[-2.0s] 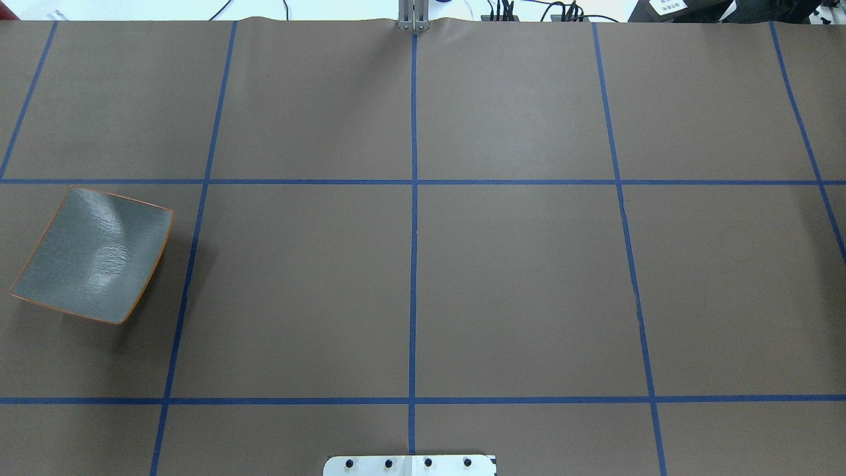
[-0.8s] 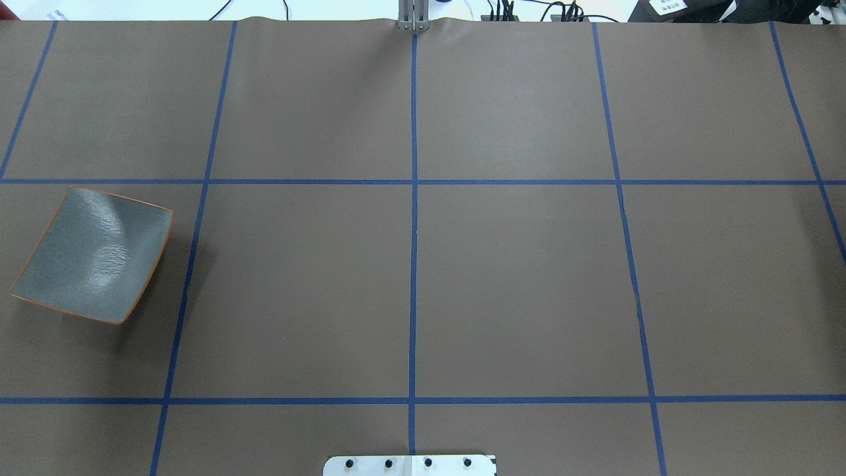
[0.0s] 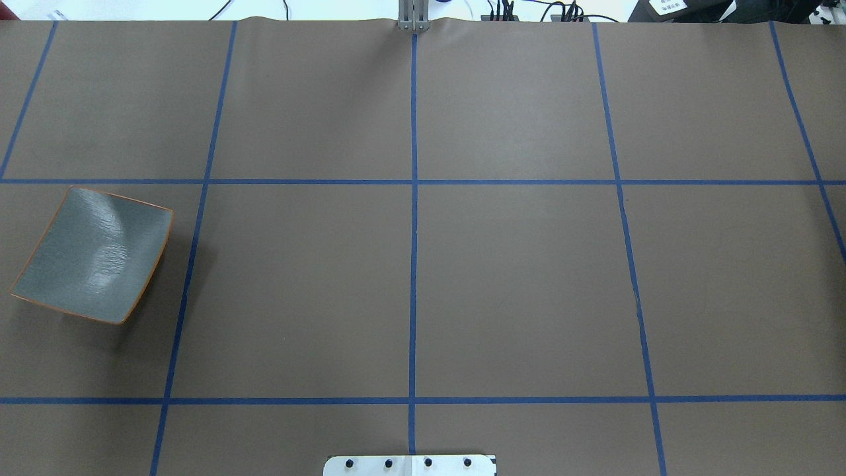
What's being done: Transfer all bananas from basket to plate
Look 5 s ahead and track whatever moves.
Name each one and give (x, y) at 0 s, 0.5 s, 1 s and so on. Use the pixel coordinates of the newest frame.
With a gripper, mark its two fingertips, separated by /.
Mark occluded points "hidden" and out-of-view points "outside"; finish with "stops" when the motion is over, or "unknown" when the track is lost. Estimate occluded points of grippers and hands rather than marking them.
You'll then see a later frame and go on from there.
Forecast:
bright yellow banana: hidden hidden hidden (832, 114) (732, 135) (584, 187) (531, 213) (478, 240) (463, 247) stops
robot's left gripper: outside outside outside outside outside/(43, 113) (150, 115)/(192, 106) (275, 138)/(317, 116) (349, 168)/(391, 140) (411, 223)/(454, 195) (423, 246)/(467, 221) (436, 263)/(480, 240)
robot's right gripper: outside outside outside (814, 93)/(837, 94) (667, 121)/(688, 123) (574, 155)/(595, 158) (498, 192)/(521, 196) (463, 210)/(485, 215) stops

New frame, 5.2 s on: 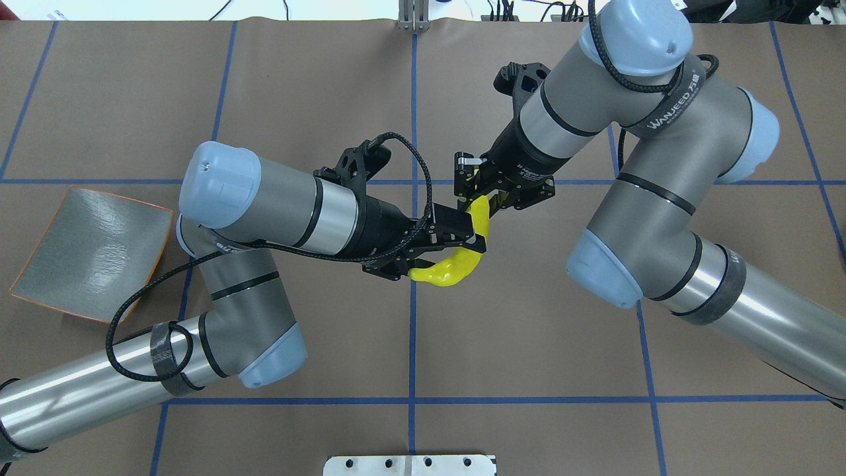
bright yellow banana: (464, 246) (467, 248) (471, 247) (467, 243) (464, 240) (442, 232) (361, 213) (280, 195) (194, 172) (138, 184) (109, 209)
robot's left gripper: (438, 268)/(483, 245) (447, 274)/(487, 254) (459, 274)/(486, 260) (464, 274)/(485, 264) (463, 274)/(482, 265) (455, 273)/(473, 265) (389, 244)/(405, 238) (276, 233)/(290, 231) (172, 215)/(185, 215) (117, 231)/(131, 234) (80, 252)/(96, 257)
robot's right gripper: (460, 208)/(483, 213) (460, 209)/(482, 213) (462, 210)/(484, 214) (459, 208)/(482, 213) (446, 194)/(500, 208) (463, 160)/(518, 180) (514, 97)/(567, 125) (560, 85)/(612, 108) (598, 111)/(649, 123) (621, 117)/(672, 126) (637, 112)/(688, 123)

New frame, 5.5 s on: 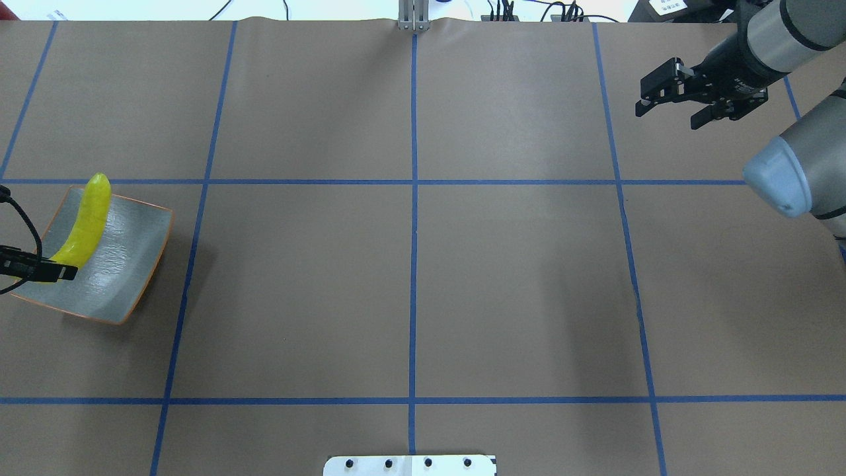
bright yellow banana: (82, 231) (83, 237) (91, 244) (99, 251) stops
robot's left gripper: (59, 266)/(75, 272) (57, 272)/(73, 278) (65, 274)/(82, 280) (51, 266)/(90, 280) (21, 219)/(61, 226) (16, 168)/(59, 168) (26, 164)/(68, 164) (32, 164)/(74, 164) (37, 168)/(79, 169) (43, 168)/(84, 169) (46, 168)/(88, 169)
robot's right gripper: (638, 112)/(689, 124) (639, 113)/(689, 124) (637, 114)/(688, 126) (638, 115)/(689, 127) (672, 120)/(723, 127) (779, 129)/(833, 127) outside outside outside outside outside

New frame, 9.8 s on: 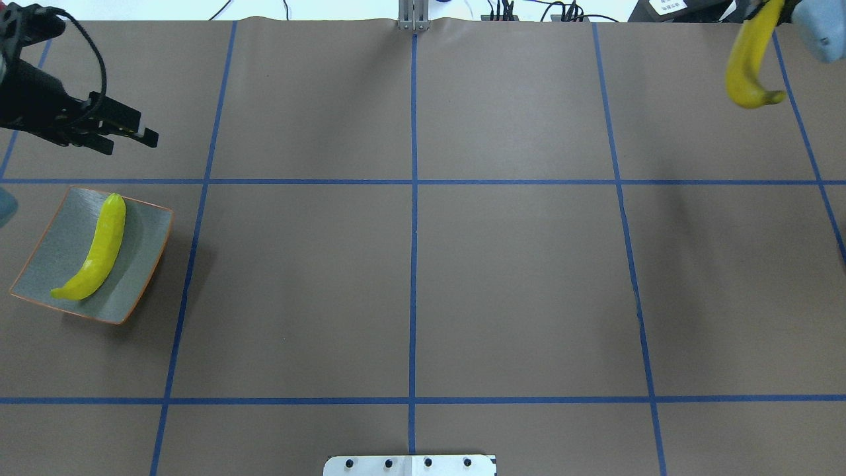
darker yellow banana with brown stem: (751, 56) (589, 104) (480, 151) (459, 167) (451, 173) (448, 175) (449, 176) (450, 177) (441, 173) (384, 182) (327, 191)
robot's left gripper: (118, 149)/(159, 142) (218, 141)/(262, 127) (325, 152)/(373, 141) (382, 167)/(432, 157) (402, 183)/(452, 173) (414, 190)/(464, 179) (427, 188)/(469, 177) (436, 188)/(460, 181) (434, 186)/(457, 180) (423, 185)/(445, 178) (323, 204)/(343, 195)
robot's right gripper: (747, 16)/(771, 21) (596, 64)/(616, 73) (489, 110)/(509, 121) (458, 127)/(480, 137) (453, 128)/(475, 139) (452, 129)/(474, 140) (451, 129)/(474, 139) (450, 127)/(472, 138) (441, 115)/(491, 139) (462, 85)/(514, 115) (519, 53)/(568, 89)

